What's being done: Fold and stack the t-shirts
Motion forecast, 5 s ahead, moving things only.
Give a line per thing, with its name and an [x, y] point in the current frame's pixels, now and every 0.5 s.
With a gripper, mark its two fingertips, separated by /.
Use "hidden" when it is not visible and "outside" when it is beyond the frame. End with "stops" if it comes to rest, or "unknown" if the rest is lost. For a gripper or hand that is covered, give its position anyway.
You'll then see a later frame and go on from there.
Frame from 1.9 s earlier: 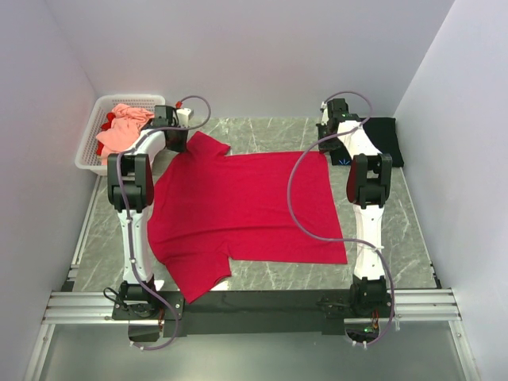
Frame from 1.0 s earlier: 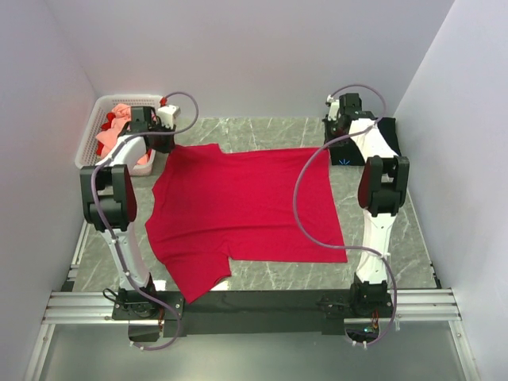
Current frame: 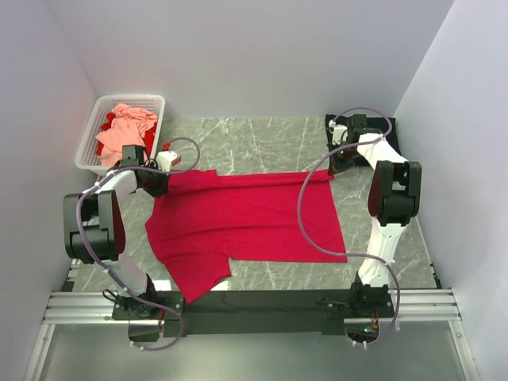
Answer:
robot's left gripper: [168, 191]/[168, 191] [165, 182]/[165, 182] [164, 184]/[164, 184] [163, 167]/[173, 174] [174, 162]/[185, 167] [177, 166]/[183, 169] [182, 169]/[182, 169] [181, 165]/[182, 165] [178, 169]/[187, 172] [183, 170]/[183, 170] [183, 177]/[183, 177]
robot's right gripper: [329, 174]/[329, 174] [328, 176]/[328, 176] [328, 184]/[328, 184] [324, 173]/[330, 171] [319, 166]/[324, 165] [317, 167]/[322, 166] [317, 167]/[322, 166] [318, 168]/[322, 167] [318, 168]/[322, 167] [319, 168]/[322, 167] [319, 173]/[323, 172]

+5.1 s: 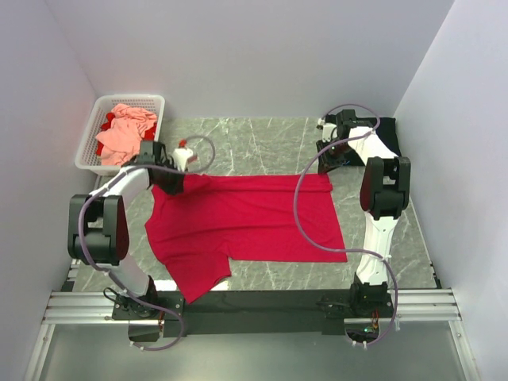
red t-shirt: [237, 223] [237, 223] [237, 224] [237, 224] [237, 224] [237, 222] [241, 214] [243, 204] [236, 195] stops
robot's left gripper: [183, 190]/[183, 190] [179, 206]/[187, 217] [195, 185]/[203, 192] [205, 203]/[205, 203] [200, 216]/[201, 217] [182, 184]/[189, 189] [178, 195]/[182, 196] [185, 170]/[189, 171] [183, 160]/[193, 162] [165, 168]/[176, 177] [167, 216]/[176, 223]
robot's right gripper: [319, 173]/[323, 173] [319, 176]/[323, 176] [314, 176]/[318, 175] [316, 188]/[319, 188] [323, 196]/[324, 195] [315, 182]/[315, 182] [308, 185]/[308, 185] [316, 167]/[316, 167] [309, 164]/[316, 162] [317, 190]/[323, 186] [318, 224]/[321, 222]

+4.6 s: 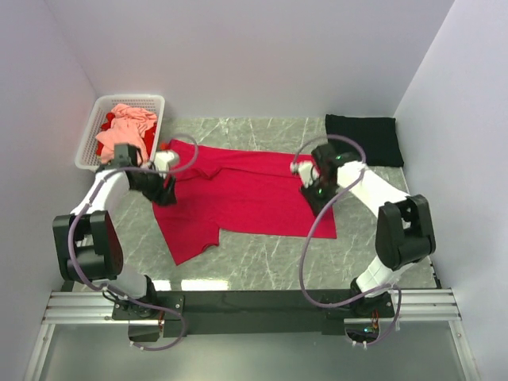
robot's left gripper: [167, 194]/[177, 202] [168, 218]/[175, 225] [165, 227]/[172, 239] [163, 221]/[172, 235] [164, 232]/[171, 244] [167, 235]/[169, 239] [166, 242]/[166, 242] [164, 245]/[164, 245] [166, 218]/[166, 218] [168, 192]/[168, 192] [168, 190]/[168, 190]
robot's right gripper: [316, 216]/[320, 212] [320, 225]/[323, 223] [326, 229]/[331, 223] [331, 246]/[337, 237] [336, 240]/[336, 240] [335, 237]/[335, 237] [338, 232]/[338, 232] [344, 232]/[344, 232] [343, 213]/[343, 213] [337, 190]/[337, 190] [331, 184]/[331, 184]

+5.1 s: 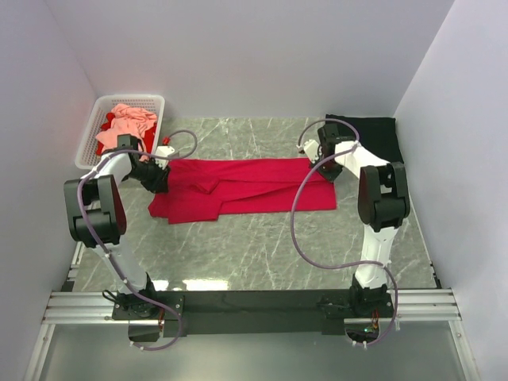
robot's left gripper: [166, 188]/[168, 191] [175, 198]/[181, 205] [202, 213]/[209, 223] [208, 216]/[208, 217] [202, 192]/[202, 192] [188, 160]/[196, 167] [182, 188]/[194, 197] [183, 192]/[189, 196] [186, 176]/[186, 176] [174, 164]/[182, 170] [179, 160]/[188, 165]
robot's right gripper: [331, 182]/[331, 182] [325, 182]/[331, 177] [324, 191]/[329, 187] [324, 191]/[329, 188] [324, 191]/[329, 188] [323, 193]/[328, 190] [321, 195]/[326, 192] [321, 195]/[326, 192] [321, 195]/[326, 192] [321, 194]/[326, 192] [309, 190]/[313, 188]

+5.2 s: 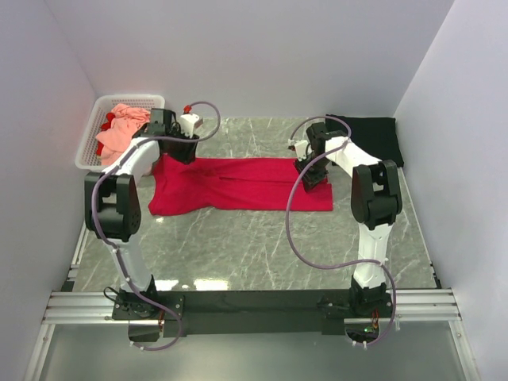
red t-shirt: [239, 184] [239, 184] [239, 184] [239, 184] [239, 184] [239, 184] [239, 185] [247, 208] [244, 207] [241, 200] [239, 208]
robot's left gripper: [187, 155]/[196, 160] [207, 167]/[214, 172] [211, 171]/[218, 176] [214, 170]/[214, 170] [220, 166]/[220, 166] [211, 167]/[219, 173] [187, 182]/[195, 183] [185, 192]/[191, 192] [198, 153]/[206, 154] [200, 142]/[209, 143] [210, 161]/[218, 161]
robot's right gripper: [306, 191]/[310, 189] [306, 191]/[309, 189] [306, 191]/[309, 189] [306, 191]/[309, 189] [306, 191]/[309, 189] [303, 183]/[306, 182] [300, 181]/[301, 181] [306, 230]/[306, 230] [279, 247]/[280, 246] [271, 224]/[271, 224] [261, 243]/[261, 243]

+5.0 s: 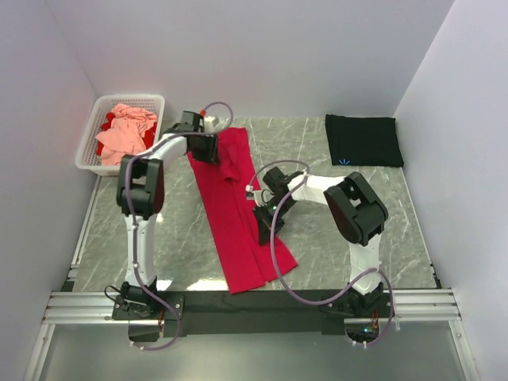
red t-shirt: [239, 209] [240, 195] [240, 193] [240, 193] [240, 193] [240, 193] [240, 193] [240, 182] [240, 170] stops
robot's left gripper: [212, 162]/[219, 163] [229, 145]/[240, 147] [198, 128]/[214, 136] [201, 239]/[202, 259] [216, 256]/[212, 271] [217, 258]/[217, 261] [217, 261]/[217, 261] [215, 221]/[215, 221] [219, 172]/[219, 172] [217, 163]/[218, 165] [202, 162]/[205, 175]
robot's right gripper: [260, 244]/[260, 244] [253, 228]/[256, 227] [273, 217]/[277, 211] [280, 267]/[278, 252] [275, 265]/[272, 254] [269, 259]/[269, 259] [270, 264]/[270, 264] [271, 222]/[271, 222] [268, 174]/[268, 174] [267, 164]/[268, 156] [267, 179]/[271, 163]

